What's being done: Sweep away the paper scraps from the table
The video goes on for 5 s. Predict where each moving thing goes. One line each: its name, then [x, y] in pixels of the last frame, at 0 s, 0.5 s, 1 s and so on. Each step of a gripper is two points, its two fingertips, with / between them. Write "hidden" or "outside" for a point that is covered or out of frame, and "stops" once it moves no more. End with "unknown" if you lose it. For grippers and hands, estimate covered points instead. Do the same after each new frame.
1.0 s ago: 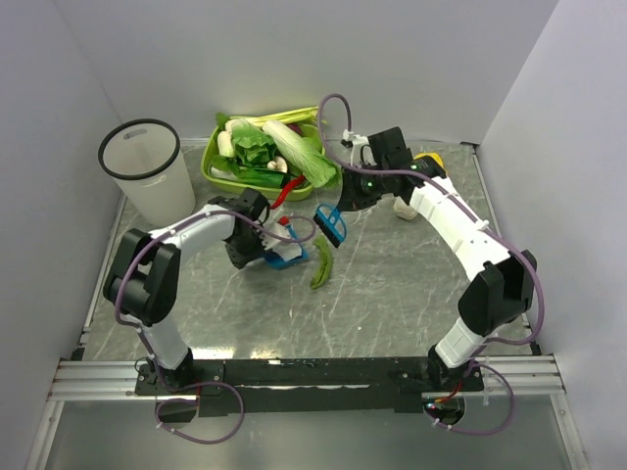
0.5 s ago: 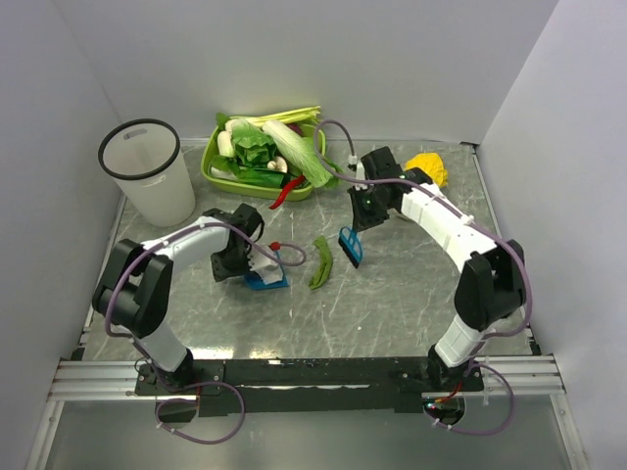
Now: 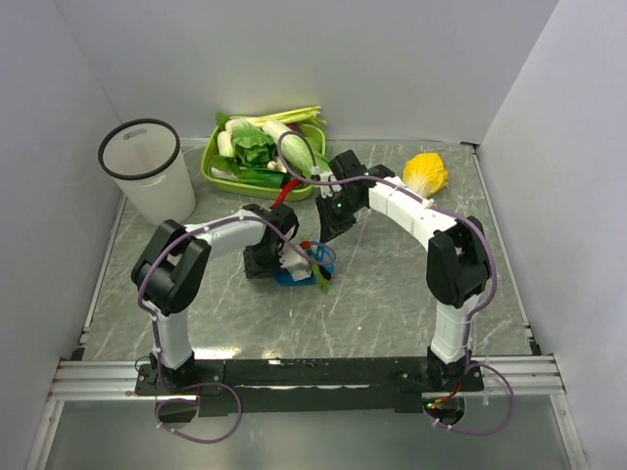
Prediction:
blue dustpan: [295, 267] [300, 265] [302, 262] [307, 254] [308, 243] [304, 202] [273, 132] [205, 117] [146, 109] [110, 109] [99, 110]
blue hand brush: [324, 257] [323, 256] [308, 235] [309, 216] [327, 203] [369, 202] [377, 219] [372, 220] [368, 222] [368, 225] [368, 229]
green paper scrap: [317, 269] [319, 272] [317, 266] [324, 251] [324, 240] [318, 199] [283, 127] [216, 109] [159, 107] [130, 114] hidden
robot's left gripper: [250, 275]/[250, 277] [260, 277]/[260, 279] [264, 278]/[264, 280] [270, 272]/[270, 273] [271, 268]/[271, 270] [271, 237]/[271, 239] [252, 169]/[253, 171] [196, 167]/[197, 168] [119, 172]/[122, 172] [57, 148]/[59, 150] [47, 133]/[48, 135]
robot's right gripper: [322, 241]/[323, 241] [321, 241]/[322, 240] [312, 222]/[313, 221] [313, 207]/[314, 206] [329, 183]/[330, 182] [381, 200]/[382, 199] [382, 206]/[384, 206] [378, 207]/[380, 206] [375, 209]/[377, 209] [374, 210]/[376, 210] [375, 217]/[376, 217]

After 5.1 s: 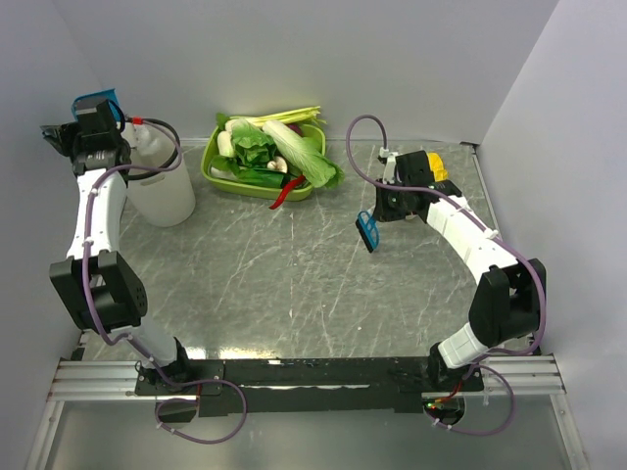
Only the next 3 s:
blue dustpan: [98, 110] [91, 97] [175, 98] [255, 189] [270, 252] [269, 267] [270, 267]
blue hand brush: [368, 229] [368, 229] [369, 229] [376, 222] [383, 211] hidden hidden
robot's left gripper: [46, 132]/[47, 134] [45, 134]/[46, 137] [115, 117]/[117, 120] [216, 213]/[216, 215] [225, 273]/[226, 275] [227, 284]/[229, 288] [218, 271]/[228, 294]
robot's right gripper: [374, 217]/[376, 217] [374, 216]/[376, 216] [375, 216]/[377, 216] [380, 211]/[382, 210] [383, 210]/[384, 208] [370, 236]/[371, 233] [376, 270]/[383, 237]

